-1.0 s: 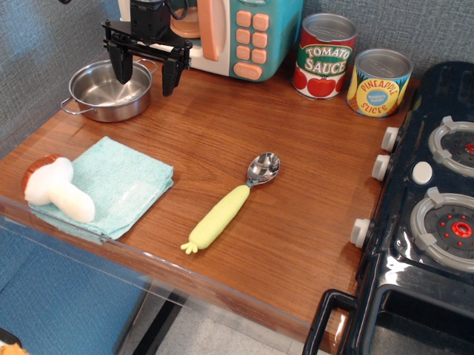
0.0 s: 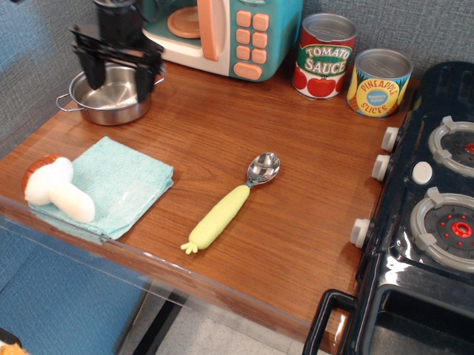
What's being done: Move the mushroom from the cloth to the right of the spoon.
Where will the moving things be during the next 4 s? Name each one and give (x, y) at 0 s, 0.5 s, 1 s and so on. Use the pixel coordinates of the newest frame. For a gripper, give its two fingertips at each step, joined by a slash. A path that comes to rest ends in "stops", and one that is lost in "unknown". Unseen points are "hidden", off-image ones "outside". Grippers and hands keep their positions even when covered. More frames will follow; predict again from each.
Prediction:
plush mushroom with brown cap: (57, 189) (57, 189) (57, 189) (82, 182) (107, 175) (212, 204) (258, 209) (258, 224) (258, 233)
black robot gripper: (96, 88)/(142, 101) (48, 142)/(93, 159) (24, 158)/(71, 176) (55, 156)/(91, 170) (86, 154)/(112, 165) (192, 180)/(217, 193) (235, 182)/(267, 200) (227, 168)/(272, 191) (222, 159)/(276, 186)

